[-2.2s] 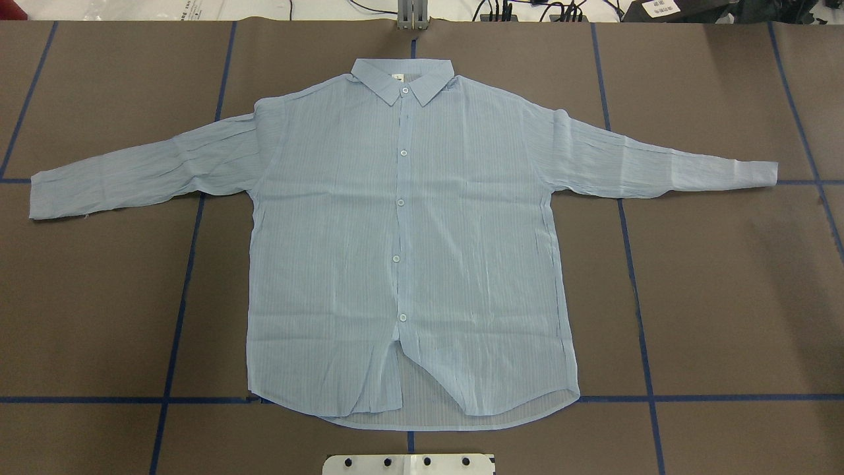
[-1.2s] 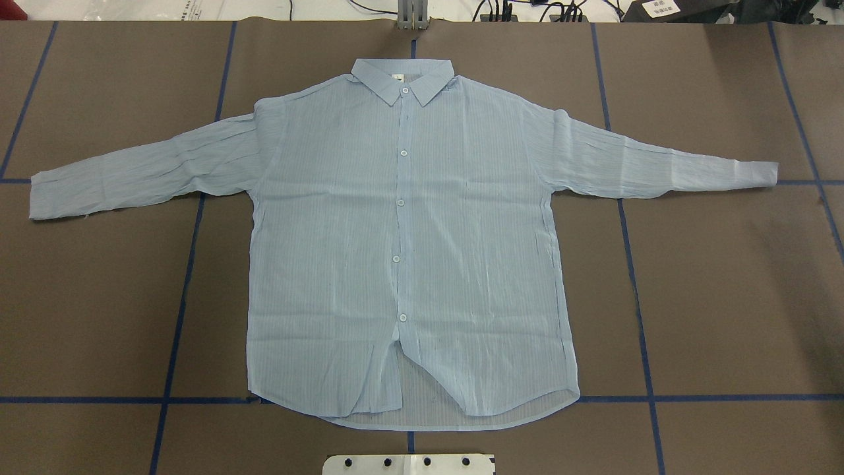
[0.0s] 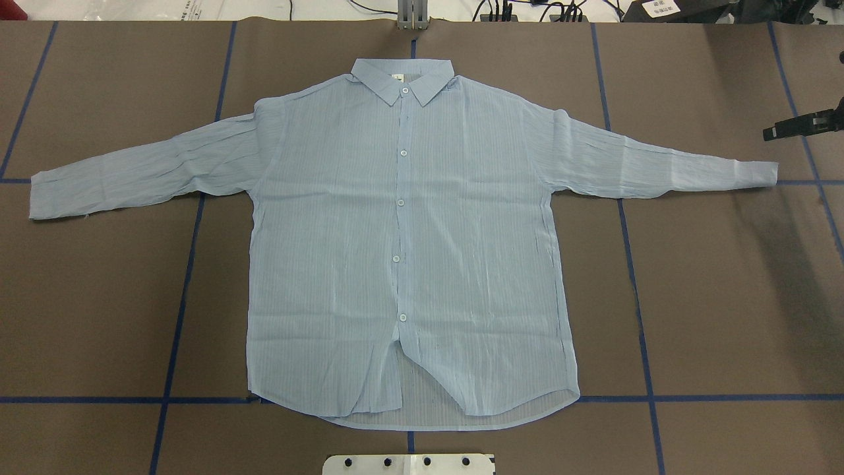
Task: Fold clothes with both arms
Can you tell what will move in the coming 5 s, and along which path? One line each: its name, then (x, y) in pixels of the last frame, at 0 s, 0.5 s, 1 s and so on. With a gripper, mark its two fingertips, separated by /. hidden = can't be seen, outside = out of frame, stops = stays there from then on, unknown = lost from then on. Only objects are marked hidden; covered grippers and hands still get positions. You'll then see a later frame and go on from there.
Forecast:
light blue button-up shirt: (406, 241) (406, 241) (406, 241) (406, 241) (406, 241) (406, 241) (401, 242) (390, 245) stops
robot's right gripper: (763, 135)/(801, 129) (742, 154)/(779, 149) (744, 165)/(778, 160) (745, 168)/(771, 165) (751, 161)/(752, 161) (730, 121)/(730, 121) (634, 86)/(635, 87) (490, 82)/(491, 82) (398, 87)/(399, 88) (367, 108)/(368, 109) (321, 99)/(352, 111)

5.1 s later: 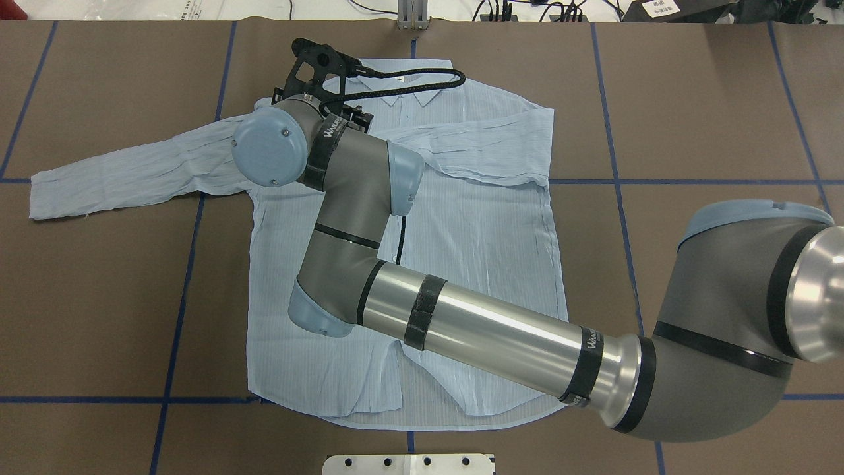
robot's left gripper: outside outside outside outside outside/(0, 149) (14, 183)/(44, 181) (23, 200)/(52, 199) (23, 212)/(52, 211) (28, 215)/(54, 215) stops
robot's right gripper: (317, 97)/(355, 112) (358, 103)/(404, 118) (405, 68)/(453, 77) (517, 28)/(569, 31) (672, 27)/(724, 22) (717, 35)/(769, 30) (724, 40)/(776, 35) (727, 44)/(780, 39) stops

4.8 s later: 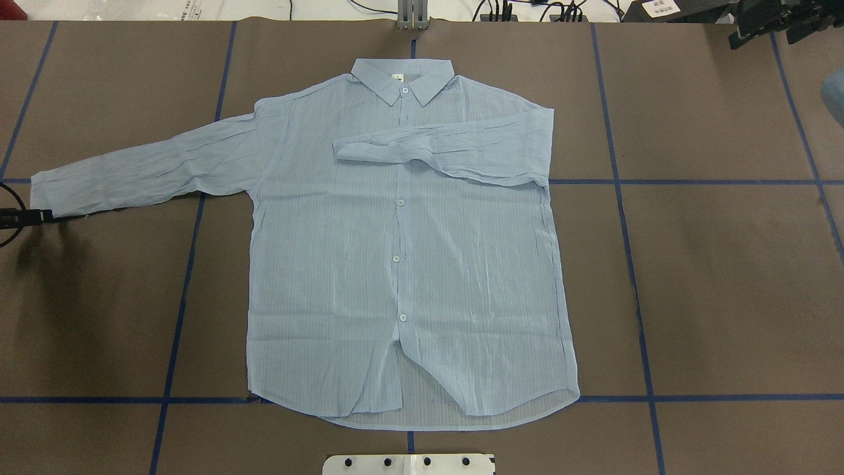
light blue button-up shirt: (386, 248) (386, 248) (386, 248) (387, 248) (394, 248) (404, 251) stops
robot's left gripper: (30, 216)/(51, 216) (34, 215)/(45, 215) (41, 211)/(41, 211) (67, 182)/(67, 182) (147, 125)/(147, 126) (297, 92)/(298, 92) (409, 115)/(409, 115) (451, 172)/(451, 172) (453, 198)/(479, 198) (380, 215)/(430, 225) (308, 250)/(359, 260)
robot's right gripper: (727, 46)/(780, 41) (728, 46)/(781, 41) (729, 48)/(781, 43) (732, 51)/(784, 46) (735, 56)/(787, 51) (738, 60)/(790, 56) (740, 63)/(792, 58) (740, 64)/(792, 60) (730, 67)/(782, 65) (653, 109)/(708, 113) (579, 205)/(634, 215)

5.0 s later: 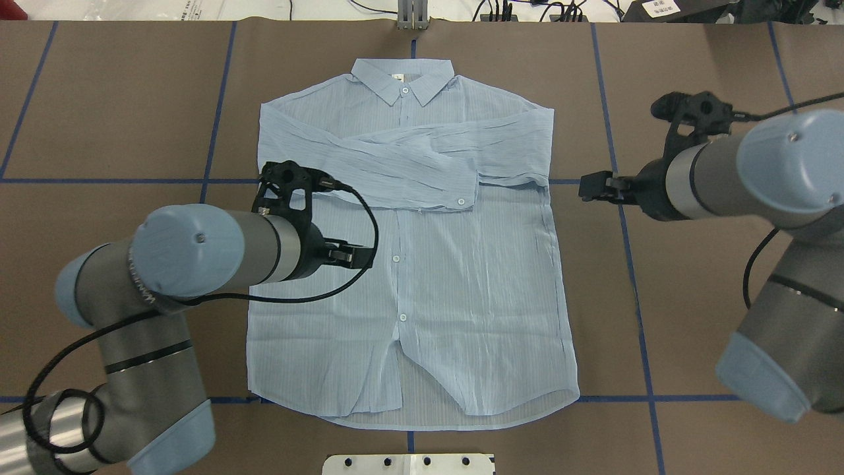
robot's left gripper: (315, 245)/(366, 255) (271, 334)/(323, 337) (240, 377)/(292, 377) (239, 382)/(278, 381) (244, 383)/(269, 382) (252, 384)/(259, 384) (260, 385)/(260, 385) (267, 382)/(267, 382) (268, 372)/(269, 372) stops
robot's right gripper: (584, 196)/(639, 205) (554, 283)/(609, 294) (551, 298)/(605, 308) (550, 301)/(604, 311) (548, 303)/(603, 313) (547, 306)/(602, 315) (547, 313)/(601, 323) (553, 338)/(601, 349) (559, 359)/(590, 366) (558, 372)/(588, 378) (557, 384)/(583, 388)

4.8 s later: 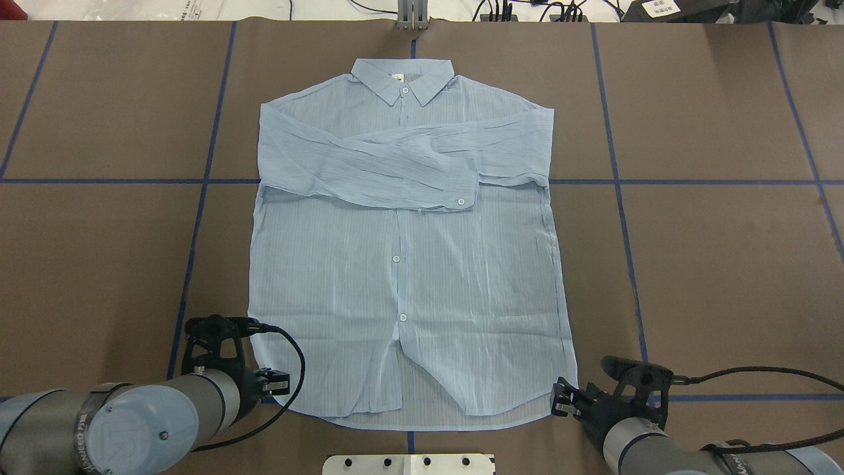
light blue button-up shirt: (409, 253) (409, 253) (409, 253) (409, 253) (413, 265) (426, 317) (425, 314) (419, 255) (417, 224) stops
robot's left gripper: (269, 373)/(269, 373) (269, 373)/(270, 373) (269, 370)/(269, 370) (269, 370)/(269, 370) (268, 376)/(269, 376) (234, 454)/(235, 454) (237, 413)/(237, 413) (254, 247)/(255, 247) (248, 154)/(248, 154) (274, 140)/(274, 140) (274, 141)/(274, 141)
robot's right gripper: (557, 381)/(585, 386) (560, 387)/(581, 390) (562, 388)/(580, 391) (573, 389)/(573, 389) (580, 396)/(580, 396) (630, 440)/(630, 440) (628, 396)/(628, 396) (582, 271)/(582, 271) (579, 161)/(579, 161) (560, 136)/(560, 136) (565, 143)/(565, 143)

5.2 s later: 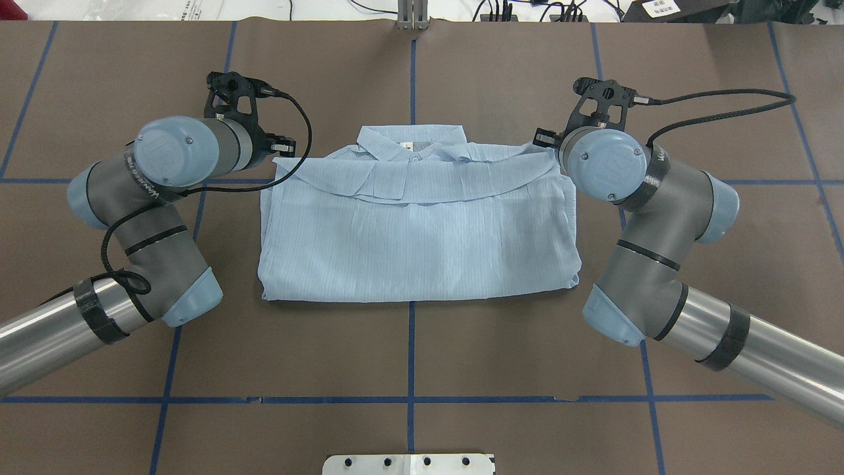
light blue button-up shirt: (418, 220) (418, 220) (418, 220) (418, 220) (418, 220) (418, 219) (406, 216) (369, 204) (342, 183) (335, 169) (335, 169)
robot's left gripper: (269, 138)/(283, 141) (244, 159)/(288, 170) (241, 237)/(286, 244) (253, 272)/(295, 276) (262, 281)/(294, 285) (281, 282)/(281, 282) (249, 248)/(249, 248) (205, 155)/(206, 155) (232, 67)/(232, 67) (252, 35)/(267, 38) (215, 44)/(257, 55)
robot's right gripper: (558, 141)/(570, 145) (537, 140)/(582, 150) (534, 140)/(582, 151) (533, 139)/(581, 150) (534, 139)/(582, 150) (534, 140)/(582, 151) (532, 141)/(580, 151) (528, 141)/(576, 152) (523, 141)/(571, 152) (506, 143)/(555, 154) (454, 149)/(503, 161)

